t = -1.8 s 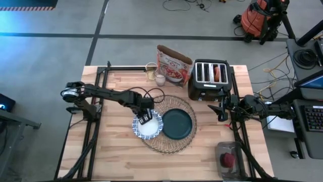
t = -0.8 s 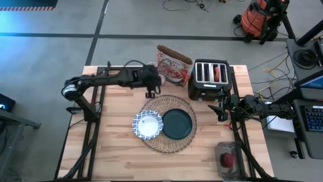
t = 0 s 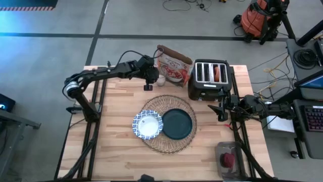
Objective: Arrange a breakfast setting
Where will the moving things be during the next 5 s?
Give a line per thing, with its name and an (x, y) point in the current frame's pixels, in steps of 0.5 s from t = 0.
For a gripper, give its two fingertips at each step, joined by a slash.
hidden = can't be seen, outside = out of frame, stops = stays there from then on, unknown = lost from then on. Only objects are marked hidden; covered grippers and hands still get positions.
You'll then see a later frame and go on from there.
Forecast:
clear glass with milk: (160, 77) (160, 77) (158, 76) (160, 83) (162, 92) (169, 97) (159, 98) (155, 99) stops
left gripper: (154, 81)/(154, 73) (156, 80)/(156, 74) (156, 77)/(156, 74) (157, 84)/(157, 81) (158, 93)/(160, 90) (164, 99)/(166, 96) (156, 99)/(157, 96) (151, 101)/(152, 98) (151, 101)/(152, 98) stops

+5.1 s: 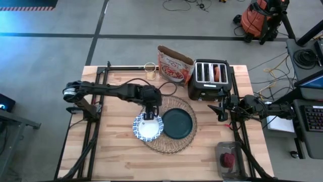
left gripper: (150, 104)/(150, 97) (152, 105)/(152, 98) (140, 110)/(139, 103) (144, 113)/(144, 107) (144, 112)/(144, 105) (143, 109)/(143, 103) (141, 105)/(142, 99) (140, 101)/(139, 95) stops
right gripper: (207, 105)/(212, 94) (207, 105)/(212, 94) (207, 105)/(212, 94) (210, 102)/(215, 92) (212, 98)/(216, 89) (213, 94)/(216, 86) (208, 90)/(211, 82) (198, 86)/(203, 76) (192, 87)/(196, 76) (189, 86)/(193, 75) (186, 85)/(191, 74)

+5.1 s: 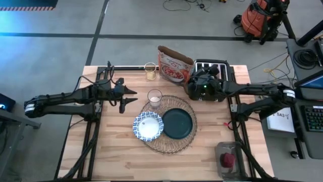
orange and white granola bag: (175, 66) (175, 66) (174, 66) (173, 64) (173, 64) (172, 65) (173, 65) (173, 66) (174, 67) (174, 72) (173, 78)
left gripper: (138, 99)/(138, 93) (138, 99)/(138, 93) (138, 98)/(138, 92) (139, 98)/(138, 92) (139, 98)/(138, 92) (139, 98)/(138, 92) (139, 98)/(138, 92) (139, 97)/(138, 91) (139, 96)/(139, 90) (140, 94)/(139, 87) (141, 92)/(140, 83)
right gripper: (185, 84)/(191, 74) (181, 82)/(189, 71) (179, 81)/(187, 70) (178, 79)/(185, 69) (179, 78)/(185, 70) (181, 77)/(184, 72) (182, 76)/(183, 74) (184, 75)/(185, 73) (187, 74)/(187, 72) stops

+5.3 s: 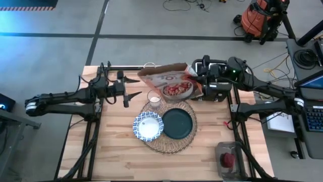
orange and white granola bag: (172, 82) (165, 86) (159, 87) (157, 90) (155, 90) (157, 90) (146, 92) (127, 95) (116, 108) (113, 114) (112, 115)
left gripper: (142, 92)/(140, 81) (145, 93)/(144, 82) (148, 96)/(146, 83) (148, 95)/(148, 86) (147, 92)/(147, 89) (146, 89)/(146, 88) (137, 90)/(137, 88) (123, 90)/(123, 89) (115, 103)/(114, 102) (112, 108)/(111, 107) (110, 111)/(109, 110)
right gripper: (187, 77)/(188, 75) (183, 81)/(183, 78) (179, 82)/(179, 80) (177, 86)/(177, 82) (176, 88)/(177, 82) (178, 88)/(182, 78) (188, 86)/(192, 73) (196, 82)/(199, 70) (196, 84)/(201, 73) (199, 83)/(204, 73) (199, 87)/(203, 77)

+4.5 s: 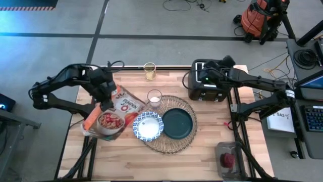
orange and white granola bag: (113, 114) (112, 115) (110, 120) (111, 128) (113, 131) (116, 137) (119, 141) (122, 140) (126, 139) (132, 136) (132, 134)
left gripper: (112, 108)/(111, 107) (110, 111)/(109, 110) (109, 114)/(107, 114) (114, 119)/(113, 119) (118, 121)/(117, 121) (121, 123)/(120, 123) (124, 124)/(123, 124) (127, 122)/(125, 122) (130, 120)/(128, 120) (136, 118)/(135, 118) (137, 117)/(135, 117)
right gripper: (199, 83)/(204, 73) (199, 87)/(203, 77) (199, 91)/(203, 82) (198, 92)/(202, 85) stops

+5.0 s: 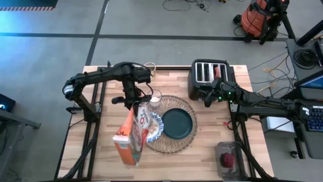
left gripper: (137, 117)/(135, 117) (137, 117)/(135, 117) (136, 118)/(135, 118) (135, 118)/(133, 118) (133, 119)/(132, 119) (133, 119)/(132, 119) (134, 118)/(132, 118) (134, 116)/(133, 116) (134, 116)/(133, 116) (133, 116)/(131, 116) (129, 118)/(127, 118)

